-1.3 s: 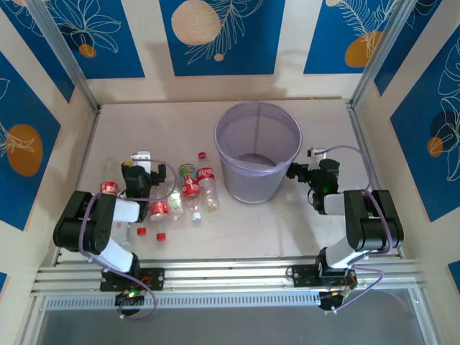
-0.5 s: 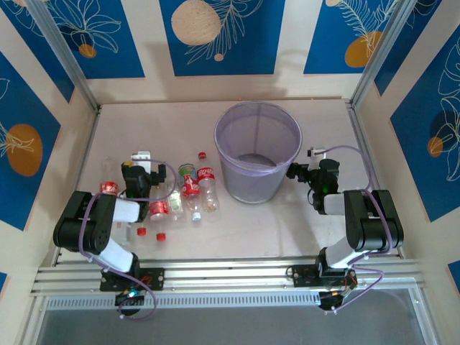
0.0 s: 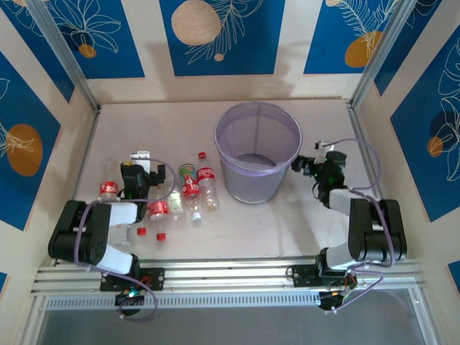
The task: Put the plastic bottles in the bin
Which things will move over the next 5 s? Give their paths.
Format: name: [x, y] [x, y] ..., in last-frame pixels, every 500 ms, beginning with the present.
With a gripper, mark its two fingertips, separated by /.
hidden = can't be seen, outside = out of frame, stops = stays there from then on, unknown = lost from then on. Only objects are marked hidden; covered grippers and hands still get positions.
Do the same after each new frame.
red-label cola bottle: [109, 187] [109, 187] [109, 187] [109, 186] [111, 181] [146, 160] [183, 139] [193, 136] [196, 132] [217, 95] [253, 94]
robot's left gripper: [132, 163]/[157, 163] [103, 148]/[132, 142] [85, 193]/[108, 179] [97, 187]/[116, 177] [108, 184]/[120, 178] [131, 134]/[143, 131] [186, 133]/[196, 134] [195, 131]/[205, 133] [193, 129]/[209, 134] [161, 145]/[185, 149] [118, 184]/[145, 179]
robot's right gripper: [297, 156]/[320, 157] [313, 149]/[336, 160] [314, 145]/[336, 157] [317, 143]/[340, 156] [317, 135]/[342, 147] [301, 118]/[325, 124] [215, 115]/[234, 111] [191, 111]/[208, 110] [191, 109]/[201, 109] [213, 64]/[224, 63] [265, 61]/[278, 60]

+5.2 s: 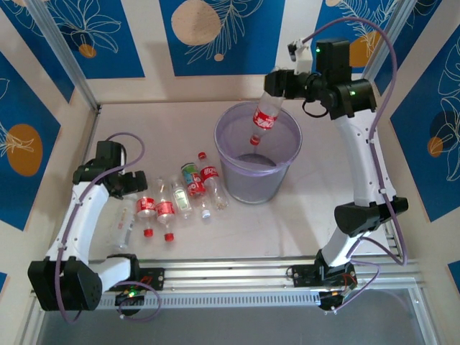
red-label cola bottle: [268, 106] [263, 125] [258, 145] [258, 154] [261, 157] [267, 156] stops
white-label bottle with white cap: [124, 223] [124, 223] [124, 223] [129, 223] [136, 221] [142, 219] [135, 196] [164, 164] [186, 132] stops
red-label cola bottle: [146, 204] [146, 204] [146, 204] [149, 206] [156, 206] [162, 202] [158, 202] [155, 203] stops
red-label cola bottle: [165, 208] [165, 208] [165, 208] [168, 208] [174, 207] [180, 204] [177, 203] [173, 203] stops
small clear bottle with pale label: [181, 198] [181, 198] [181, 198] [183, 197] [189, 195] [195, 193] stops
bottle with green and red label: [196, 189] [196, 189] [196, 189] [198, 188] [202, 186] [208, 183] stops
red-label cola bottle: [213, 182] [213, 182] [213, 182] [214, 181] [218, 178] [224, 175] stops
translucent purple bin: [257, 151] [257, 151] [257, 151] [257, 151] [260, 150] [268, 149] stops
robot's left gripper: [112, 191]/[139, 185] [110, 201]/[137, 191] [113, 208]/[138, 197] [116, 214]/[138, 203] [126, 215]/[143, 205] [134, 213]/[147, 205] [127, 187]/[141, 179] [157, 154]/[166, 145] [179, 120]/[184, 111] [178, 116]/[182, 106] [178, 117]/[181, 108]
robot's right gripper: [267, 82]/[280, 81] [259, 122]/[272, 121] [254, 130]/[270, 130] [253, 122]/[269, 121] [253, 121]/[269, 120] [255, 119]/[272, 118] [252, 123]/[269, 122] [248, 120]/[266, 118] [197, 121]/[213, 115] [182, 134]/[198, 128] [177, 143]/[193, 135]

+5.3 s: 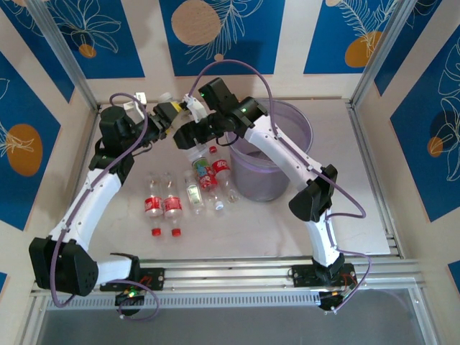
red-label cola bottle: [267, 156] [267, 156] [267, 156] [267, 156] [269, 159] [270, 160] [271, 161] [273, 162] [275, 163] stops
white-label bottle with white cap: [186, 129] [190, 111] [248, 79] [272, 118] [270, 129] [269, 137] [267, 144] [264, 153] [261, 162] [261, 166] [261, 166]
robot's left gripper: [176, 118]/[180, 109] [160, 123]/[168, 110] [146, 156]/[163, 144] [134, 177]/[155, 168] [134, 187]/[155, 178] [134, 194]/[156, 186] [135, 195]/[157, 187] [134, 197]/[156, 190] [138, 202]/[157, 194] [142, 206]/[159, 199] [146, 201]/[157, 197]
robot's right gripper: [178, 143]/[190, 137] [183, 128]/[195, 122] [236, 95]/[250, 91] [262, 130]/[277, 130] [260, 142]/[274, 143] [252, 146]/[267, 148] [252, 147]/[266, 147] [246, 157]/[256, 158] [243, 158]/[253, 159] [256, 134]/[272, 135] [262, 131]/[279, 133]

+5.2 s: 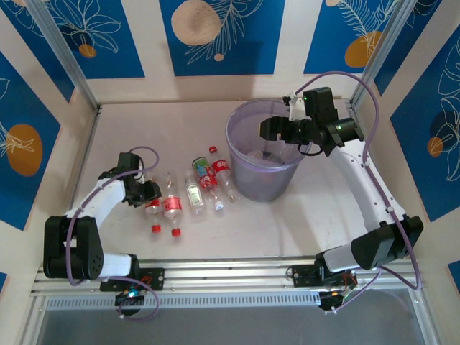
red-label cola bottle: [152, 199] [150, 186] [166, 175] [182, 164] [198, 152] [227, 146] [256, 140] [285, 134] [285, 144] [284, 154] [283, 158]
robot's left gripper: [146, 200]/[157, 196] [144, 185]/[156, 180] [176, 153]/[185, 152] [190, 150]/[198, 151] [186, 148]/[202, 151] [173, 157]/[193, 161] [163, 173]/[186, 171] [156, 182]/[181, 180] [156, 187]/[181, 185] [156, 189]/[180, 186] [155, 191]/[179, 189]
robot's right gripper: [262, 131]/[279, 132] [258, 131]/[276, 132] [218, 123]/[234, 119] [188, 121]/[206, 119] [188, 122]/[199, 120] [209, 88]/[221, 86] [288, 73]/[302, 75] [286, 111]/[299, 113] [282, 129]/[295, 131] [276, 129]/[294, 130] [280, 132]/[291, 131]

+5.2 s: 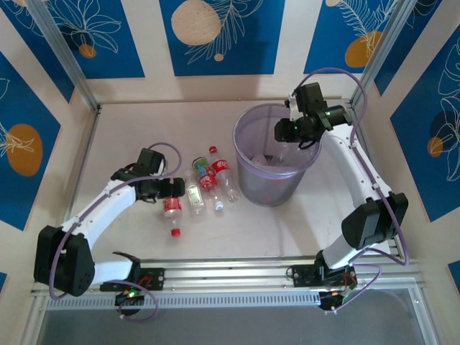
red-label cola bottle: [172, 203] [172, 203] [172, 203] [170, 203] [172, 190] [182, 160] [193, 149] [198, 150] [228, 129] [269, 100] [292, 122]
robot's left gripper: [155, 192]/[179, 190] [156, 197]/[179, 195] [158, 200]/[180, 197] [161, 214]/[179, 211] [164, 201]/[176, 199] [180, 167]/[190, 166] [196, 160]/[203, 162] [197, 162]/[204, 165] [186, 165]/[204, 172] [180, 181]/[200, 184] [175, 192]/[197, 191]
robot's right gripper: [280, 135]/[291, 135] [275, 141]/[286, 141] [271, 123]/[287, 123] [270, 126]/[287, 127] [271, 125]/[287, 126] [241, 111]/[258, 109] [193, 113]/[213, 109] [188, 125]/[201, 123] [198, 111]/[210, 109] [271, 67]/[285, 68] [297, 96]/[310, 100]

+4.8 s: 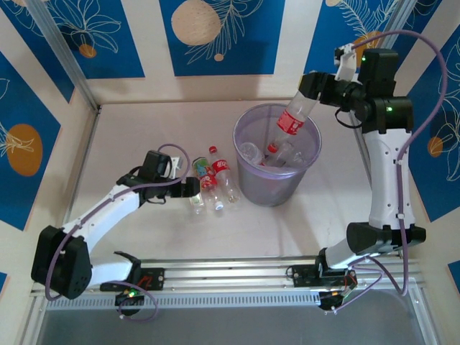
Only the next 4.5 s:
red-label cola bottle: [297, 112] [282, 141] [272, 149] [271, 154] [270, 159] [270, 161] [273, 161] [278, 160] stops
robot's left gripper: [175, 189]/[197, 188] [176, 196]/[199, 195] [178, 197]/[199, 197] [178, 196]/[200, 196] [178, 195]/[200, 195] [178, 195]/[200, 195] [179, 195]/[198, 195] [180, 194]/[198, 194] [177, 195]/[201, 194] [179, 201]/[203, 200]
robot's right gripper: [301, 83]/[315, 86] [284, 115]/[296, 118] [270, 131]/[282, 134] [262, 138]/[281, 140] [271, 133]/[283, 133] [271, 129]/[283, 129] [258, 149]/[268, 148] [260, 139]/[272, 139] [268, 130]/[281, 131] [269, 130]/[282, 131]

